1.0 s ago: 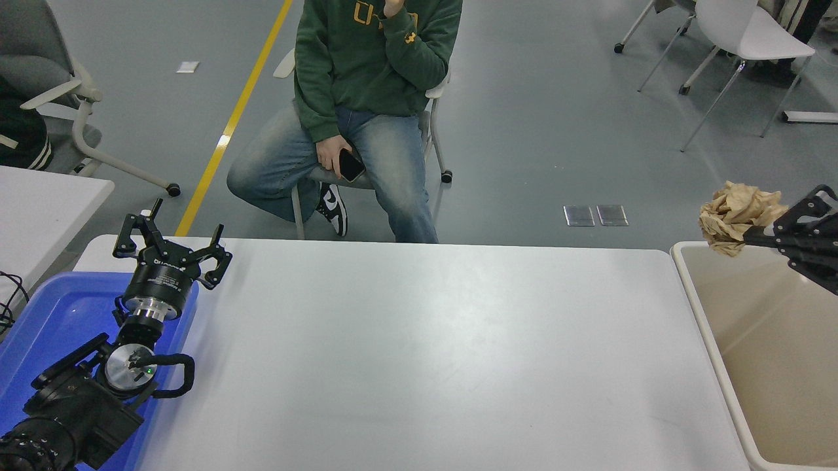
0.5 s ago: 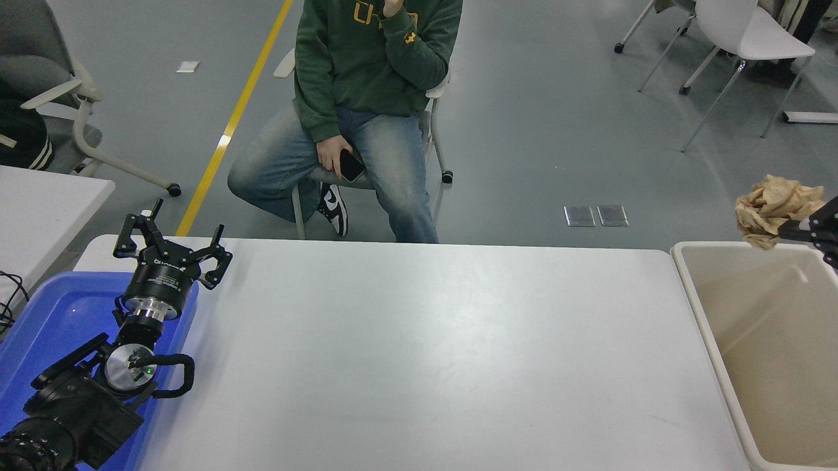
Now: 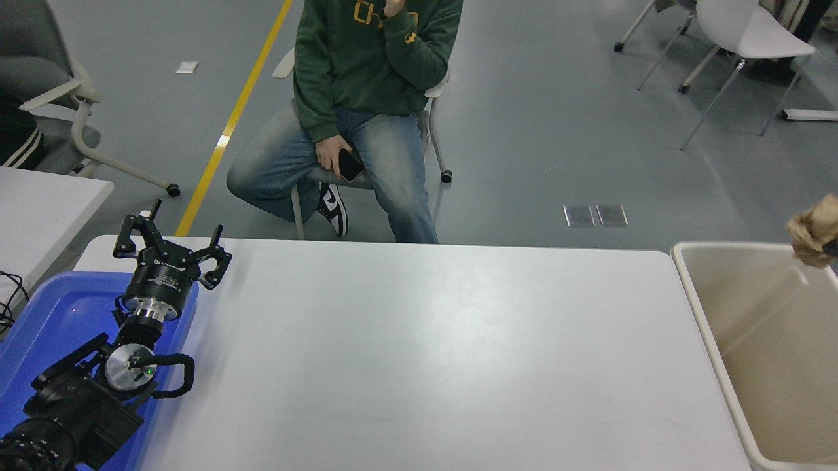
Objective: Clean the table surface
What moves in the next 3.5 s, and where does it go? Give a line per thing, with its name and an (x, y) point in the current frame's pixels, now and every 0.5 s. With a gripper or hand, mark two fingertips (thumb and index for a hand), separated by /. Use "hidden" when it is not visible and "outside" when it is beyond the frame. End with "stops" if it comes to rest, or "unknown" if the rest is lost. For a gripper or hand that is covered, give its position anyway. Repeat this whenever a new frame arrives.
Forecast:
crumpled brown paper ball: (821, 232) (836, 268) (830, 285) (805, 294) hidden hidden hidden hidden
human hand on the left: (351, 149)/(339, 175) (352, 149)/(339, 175) (352, 149)/(339, 175) (352, 149)/(339, 175) (353, 150)/(340, 176) (358, 153)/(346, 179) (374, 156)/(363, 183) (394, 160)/(381, 187)
robot's right gripper: (825, 234)/(825, 234) outside outside (803, 295)/(803, 295) (785, 272)/(814, 320) (765, 265)/(791, 312) (703, 225)/(706, 274) (628, 194)/(607, 243)

